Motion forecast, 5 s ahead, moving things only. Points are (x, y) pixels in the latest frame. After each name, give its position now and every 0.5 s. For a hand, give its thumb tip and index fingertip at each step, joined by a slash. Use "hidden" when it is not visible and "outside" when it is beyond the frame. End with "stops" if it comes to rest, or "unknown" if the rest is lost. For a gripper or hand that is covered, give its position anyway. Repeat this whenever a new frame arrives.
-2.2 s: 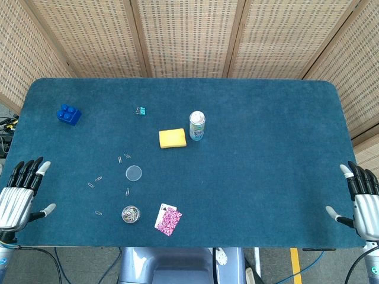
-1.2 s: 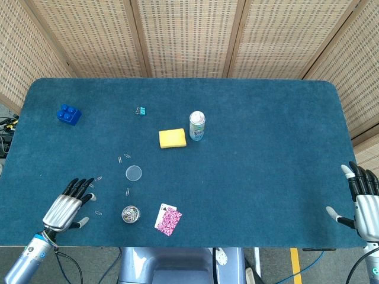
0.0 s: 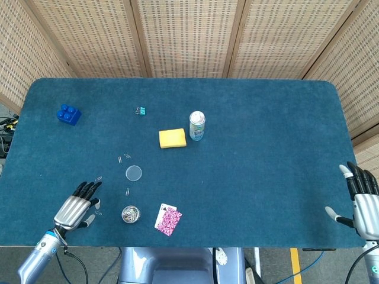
silver paper clip: (98, 212) (98, 212) (97, 215) (99, 210) (111, 209) (125, 213) (130, 214) stops
left robot hand: (94, 215)/(98, 208) (97, 217)/(99, 210) (97, 217)/(96, 215) (98, 211)/(97, 208) (110, 209)/(110, 207) (123, 216)/(131, 201) (114, 206)/(125, 182) (96, 190)/(102, 171) (91, 180)/(95, 171) (93, 179)/(97, 173) (96, 182)/(100, 176)

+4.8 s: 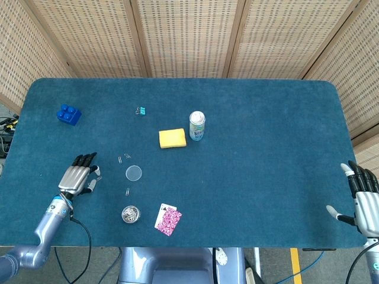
silver paper clip: (98, 179) (99, 180) (98, 180) (98, 180) (98, 180) (98, 182) (97, 185) (98, 184) (107, 189) (121, 215) (124, 215)
left robot hand: (95, 180)/(99, 175) (98, 184)/(102, 178) (96, 183)/(101, 176) (94, 182)/(97, 176) (97, 185)/(98, 179) (97, 184)/(98, 180) (97, 185)/(97, 183) (98, 184)/(97, 182) (107, 189)/(106, 188) (120, 216)/(121, 214) (124, 217)/(124, 214)

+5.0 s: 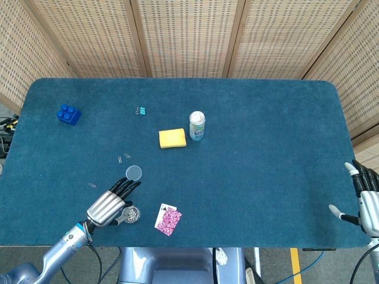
silver paper clip: (92, 185) (92, 185) (92, 185) (92, 185) (92, 185) (92, 185) (92, 185) (92, 185) (93, 186) (94, 185) (100, 188)
left robot hand: (124, 217)/(124, 214) (125, 217)/(136, 199) (95, 194)/(101, 182) (88, 186)/(91, 177) (89, 185)/(90, 179) (90, 185)/(91, 181) (92, 186)/(93, 183) (93, 186)/(94, 183) (93, 187)/(93, 185) (94, 186)/(94, 184) (100, 189)/(100, 187)

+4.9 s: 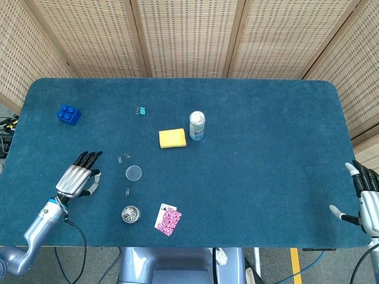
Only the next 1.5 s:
silver paper clip: (97, 183) (116, 209) (124, 216) (129, 215)
left robot hand: (97, 183)/(97, 182) (115, 209)/(116, 208) (123, 217)/(124, 215) (123, 218)/(134, 200)

